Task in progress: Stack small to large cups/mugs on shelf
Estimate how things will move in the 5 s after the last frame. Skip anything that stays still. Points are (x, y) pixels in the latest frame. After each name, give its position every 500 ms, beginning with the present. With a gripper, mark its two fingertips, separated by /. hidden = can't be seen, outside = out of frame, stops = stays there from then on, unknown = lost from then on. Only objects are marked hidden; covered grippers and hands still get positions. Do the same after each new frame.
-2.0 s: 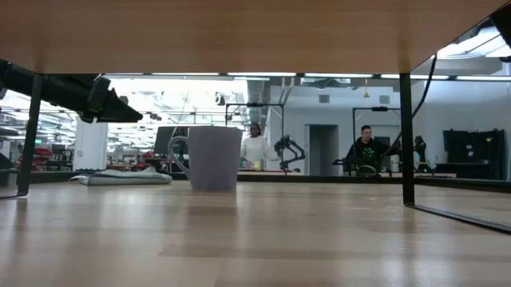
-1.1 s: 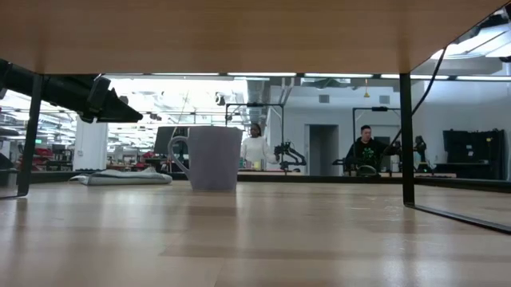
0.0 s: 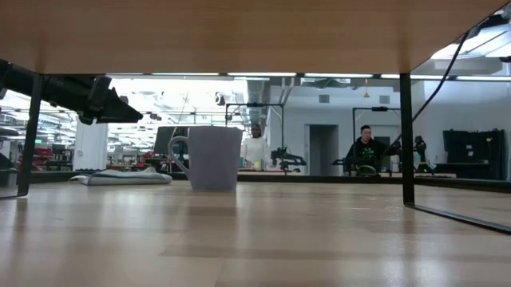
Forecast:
left gripper: (137, 120)/(142, 116) (137, 120)/(142, 116) (137, 120)/(142, 116) (137, 120)/(142, 116) (137, 120)/(142, 116) (137, 120)/(142, 116) (137, 120)/(142, 116) (138, 120)/(143, 116) (139, 120)/(143, 115) (141, 114)/(144, 108) (145, 107)/(145, 97)
right gripper: outside outside outside outside outside (395, 82)/(394, 80) (397, 106)/(396, 103) (395, 121)/(395, 118) (394, 129)/(393, 126) stops

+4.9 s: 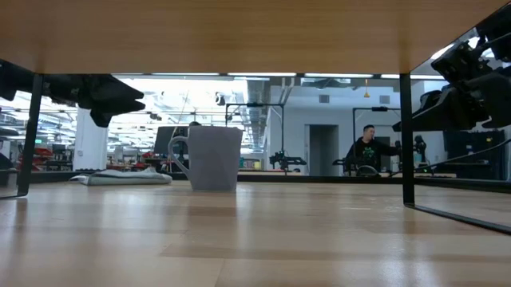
left gripper: (145, 106)/(144, 95) (149, 113)/(150, 105) (153, 120)/(155, 114) (157, 124)/(159, 118) (157, 125)/(158, 119) (159, 125)/(158, 119) (162, 125)/(159, 119) (164, 125)/(160, 120) (168, 130)/(164, 125) (172, 135)/(169, 132) (184, 147)/(181, 144)

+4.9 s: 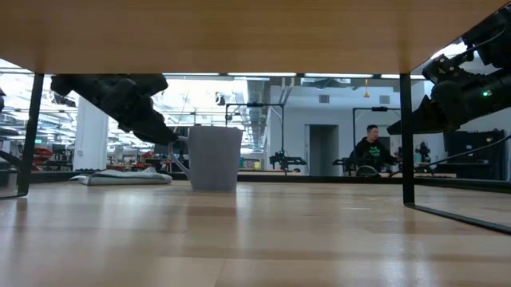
left gripper: (176, 140)/(173, 138) (191, 150)/(189, 146) (192, 151)/(192, 147) stops

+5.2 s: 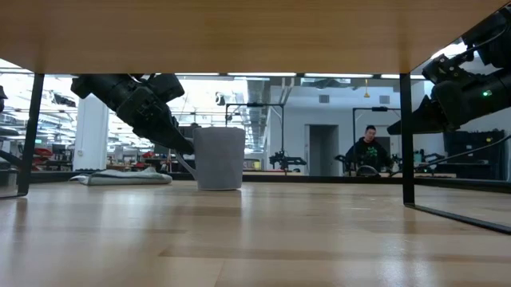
lavender mug: (216, 157) (216, 158) (199, 121) hidden hidden hidden hidden hidden hidden hidden hidden
left gripper: (194, 151)/(193, 148) (193, 150)/(193, 147) (177, 115)/(178, 111) outside outside outside outside outside outside outside outside

